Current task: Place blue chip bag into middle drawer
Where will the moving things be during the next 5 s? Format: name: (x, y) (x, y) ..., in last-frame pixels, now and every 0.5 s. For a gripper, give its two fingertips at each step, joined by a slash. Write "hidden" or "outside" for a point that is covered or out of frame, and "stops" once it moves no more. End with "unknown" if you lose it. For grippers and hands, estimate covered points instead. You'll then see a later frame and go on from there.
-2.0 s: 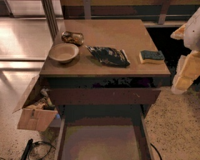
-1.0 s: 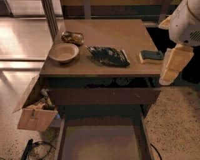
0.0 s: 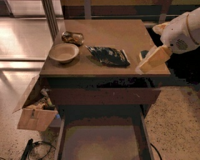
blue chip bag: (109, 56) (109, 56) (109, 56) (109, 56) (109, 56) (109, 56) (109, 57) (109, 55) (109, 55) (109, 54) (108, 52)
robot gripper: (139, 72)/(153, 29) (130, 72)/(144, 32) (122, 72)/(136, 35) (114, 72)/(127, 37) (110, 71)/(122, 37) (108, 67)/(118, 38) (107, 62)/(114, 45) (110, 56)/(112, 49) (111, 55)/(113, 50) (111, 54)/(113, 49) (110, 52)/(113, 45)

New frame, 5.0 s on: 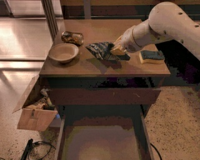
blue chip bag: (108, 52) (112, 48) (116, 45) (119, 47) (123, 60) (127, 73) (128, 78) (123, 96) (114, 121) (110, 129) (110, 129)
robot gripper: (110, 52)/(113, 45) (115, 49)/(118, 42) (121, 45)/(123, 39) (125, 48)/(128, 41) (129, 61)/(133, 53) (133, 74)/(138, 66) (134, 78)/(139, 71) (128, 97)/(132, 90) (119, 122)/(122, 116) (115, 131)/(118, 124) (114, 130)/(117, 124)

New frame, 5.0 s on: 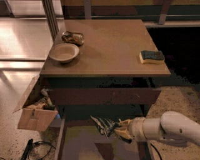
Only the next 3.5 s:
blue chip bag: (110, 129) (109, 129) (107, 132) (105, 134) (104, 132) (104, 133) (104, 133) (102, 135)
robot gripper: (114, 130)/(117, 124) (113, 131)/(116, 125) (110, 133)/(114, 128) (108, 135)/(111, 129) (107, 132)/(110, 127) (107, 132)/(110, 127) (107, 132)/(109, 127) (105, 136)/(108, 127)

